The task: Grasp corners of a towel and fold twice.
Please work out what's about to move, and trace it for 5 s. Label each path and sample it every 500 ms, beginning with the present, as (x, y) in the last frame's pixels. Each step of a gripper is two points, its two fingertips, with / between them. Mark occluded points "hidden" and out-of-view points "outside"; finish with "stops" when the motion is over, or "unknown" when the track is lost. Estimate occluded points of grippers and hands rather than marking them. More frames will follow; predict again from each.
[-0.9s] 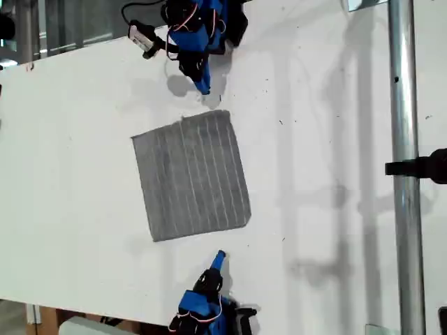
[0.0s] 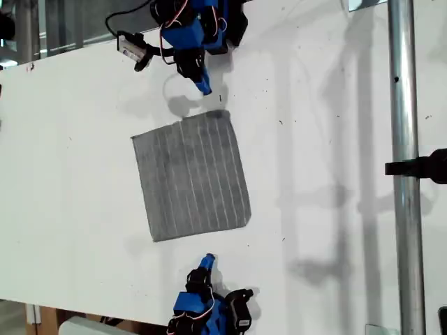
robot's left gripper: (212, 256)/(212, 256) (212, 256)/(212, 254) (215, 256)/(213, 250) (214, 257)/(213, 253) (210, 244)/(210, 240) (222, 221)/(235, 205) (233, 218)/(245, 203) (233, 216)/(235, 215) (238, 222)/(239, 221) (187, 216)/(187, 216) (161, 224)/(161, 224)
robot's right gripper: (205, 94)/(205, 94) (209, 104)/(207, 90) (216, 111)/(212, 95) (218, 110)/(217, 110) (218, 111)/(218, 111) (219, 112)/(218, 112) (218, 112)/(218, 112) (220, 113)/(220, 113) (225, 110)/(225, 110) (174, 122)/(174, 122) (147, 138)/(147, 138)

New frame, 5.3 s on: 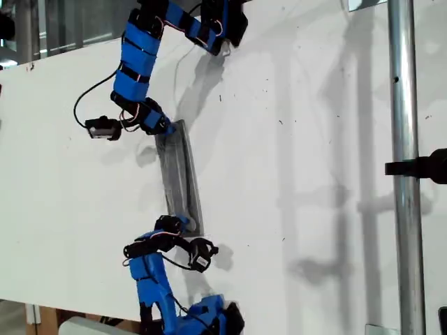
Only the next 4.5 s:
gray striped towel: (180, 178) (182, 178) (183, 179) (183, 180) (185, 180) (195, 129) (196, 143) (194, 150) (193, 156) (191, 161)
robot's left gripper: (184, 224)/(184, 224) (193, 231)/(197, 217) (181, 258)/(182, 241) (195, 258)/(194, 253) (198, 257)/(197, 253) (201, 257)/(201, 254) (208, 254)/(208, 250) (213, 253)/(213, 248) (216, 253)/(216, 248) (220, 256)/(221, 252)
robot's right gripper: (168, 131)/(168, 130) (180, 123)/(178, 116) (161, 98)/(161, 75) (170, 116)/(172, 96) (173, 139)/(173, 136) (185, 79)/(185, 79) (177, 131)/(177, 130) (173, 160)/(174, 153) (158, 158)/(158, 155) (191, 99)/(191, 99)

